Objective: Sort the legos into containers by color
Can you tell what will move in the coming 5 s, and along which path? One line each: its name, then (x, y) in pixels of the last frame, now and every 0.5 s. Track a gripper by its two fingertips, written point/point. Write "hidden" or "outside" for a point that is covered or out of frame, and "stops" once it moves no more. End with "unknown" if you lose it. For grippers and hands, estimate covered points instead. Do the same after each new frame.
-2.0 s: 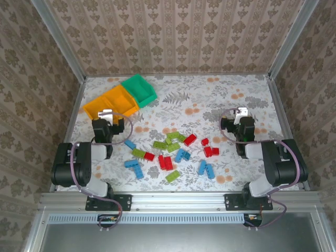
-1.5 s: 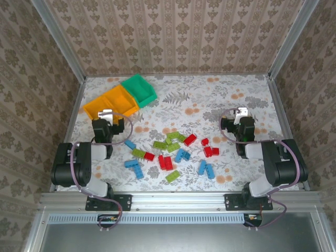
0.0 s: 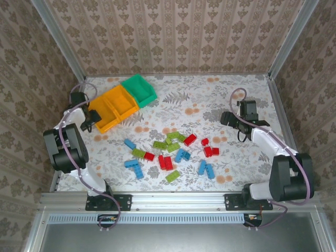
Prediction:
linked orange and green bins: (120, 103) (135, 100) (160, 106) (166, 107) (170, 110) stops
red lego brick: (208, 152) (208, 152) (208, 152) (208, 152) (208, 152) (208, 152) (203, 140) (192, 110) (193, 111) (195, 112) (197, 112)
robot's left gripper: (87, 126)/(96, 120) (108, 117)/(111, 116) (126, 112)/(129, 112) (132, 112)/(135, 112) (135, 114)/(139, 114) (134, 115)/(139, 116) (131, 116)/(140, 117) (121, 120)/(138, 121) (113, 134)/(131, 131) (121, 147)/(136, 141) (128, 148)/(136, 145)
robot's right gripper: (225, 118)/(240, 121) (219, 128)/(233, 132) (210, 139)/(224, 143) (202, 150)/(215, 149) (203, 152)/(213, 150) (204, 151)/(210, 149) (203, 138)/(208, 137) (193, 109)/(197, 110) (192, 110)/(198, 111) (190, 109)/(201, 111) (191, 109)/(205, 112)

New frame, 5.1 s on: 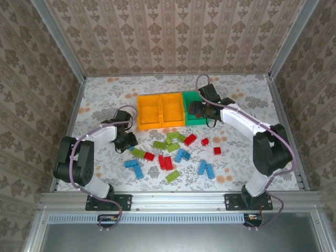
small red lego brick: (205, 142) (205, 142) (205, 142) (205, 142) (204, 137) (198, 119) (192, 115) stops
blue lego brick: (130, 144) hidden hidden hidden (153, 117) hidden (154, 117) stops
robot's left gripper: (128, 148)/(134, 145) (130, 139)/(134, 137) (140, 108)/(144, 108) (145, 111)/(150, 111) (141, 114)/(155, 114) (141, 120)/(158, 122) (143, 125)/(160, 130) (145, 123)/(161, 128) stops
robot's right gripper: (193, 110)/(208, 112) (205, 137)/(219, 138) (202, 139)/(214, 141) (201, 141)/(211, 144) (203, 140)/(207, 141) (196, 112)/(200, 114) (190, 104)/(201, 109) (203, 126)/(218, 129) (210, 152)/(224, 153) (209, 152)/(214, 152) (202, 129)/(207, 129)

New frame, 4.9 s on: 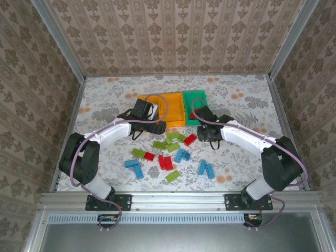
long red lego brick: (190, 140) (190, 140) (190, 140) (190, 140) (190, 140) (190, 140) (190, 141) (191, 141) (191, 142) (194, 142) (197, 132)
robot's right gripper: (203, 136)/(208, 136) (197, 112)/(201, 113) (191, 113)/(204, 117) (192, 132)/(204, 138) (190, 134)/(200, 141) (191, 135)/(198, 140) (190, 133)/(199, 140) (189, 135)/(198, 143) (190, 137)/(196, 143) (193, 137)/(197, 141) (197, 127)/(201, 129)

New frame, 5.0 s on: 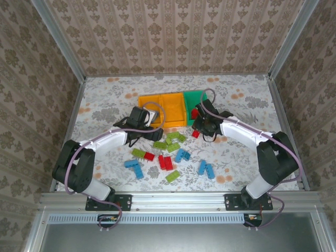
long red lego brick: (197, 132) (197, 106) (195, 103) (194, 108) hidden (194, 108) (194, 108) (194, 108) hidden hidden hidden
lime green lego brick: (181, 138) (181, 138) (181, 138) (181, 138) (181, 138) (181, 138) hidden hidden hidden (175, 112) (176, 117)
robot's left gripper: (143, 127)/(159, 133) (142, 125)/(159, 131) (142, 126)/(158, 131) (142, 126)/(158, 131) (142, 126)/(158, 131) (137, 127)/(154, 131) (136, 128)/(153, 131) (136, 128)/(153, 131) (140, 130)/(156, 134) (154, 135)/(167, 144) (162, 136)/(172, 146)
robot's right gripper: (196, 126)/(201, 129) (198, 99)/(204, 101) (195, 95)/(205, 98) (197, 105)/(211, 109) (179, 134)/(192, 134) (178, 137)/(188, 134) (178, 140)/(186, 136) (181, 139)/(186, 136) (178, 113)/(183, 114) (174, 109)/(181, 111) (172, 109)/(182, 113)

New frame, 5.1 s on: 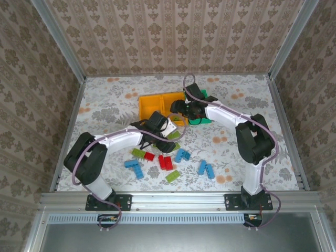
robot's left gripper: (162, 137)/(172, 146) (164, 137)/(172, 145) (166, 139)/(171, 145) (168, 140)/(171, 143) (169, 127)/(173, 131) (169, 107)/(174, 110) (162, 105)/(174, 108) (139, 107)/(156, 107) (125, 120)/(142, 118) (121, 120)/(138, 117) (124, 125)/(141, 123)
robot's right gripper: (173, 110)/(184, 114) (184, 110)/(195, 115) (189, 110)/(201, 115) (190, 111)/(202, 116) (192, 115)/(203, 120) (189, 121)/(201, 124) (173, 133)/(188, 132) (165, 138)/(182, 135) (166, 138)/(182, 134) (172, 138)/(182, 135) (173, 120)/(184, 120)

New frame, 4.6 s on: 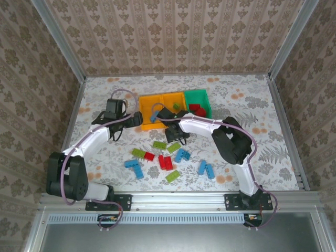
long lime green lego brick: (160, 145) (160, 145) (160, 145) hidden hidden hidden hidden hidden hidden (172, 108) (172, 108)
robot's left gripper: (121, 121)/(138, 118) (126, 125)/(143, 124) (147, 134)/(163, 141) (152, 141)/(167, 149) (153, 142)/(166, 147) (155, 142)/(164, 145) (160, 117)/(170, 120) (166, 109)/(176, 110) (168, 105)/(182, 104) (153, 104)/(167, 101) (150, 109)/(163, 105)
robot's right gripper: (173, 138)/(183, 135) (175, 118)/(185, 118) (170, 112)/(183, 114) (171, 113)/(186, 115) (178, 117)/(194, 119) (181, 118)/(197, 119) (187, 128)/(203, 128) (183, 135)/(199, 134) (165, 145)/(181, 138) (165, 152)/(180, 143) (167, 153)/(180, 145)

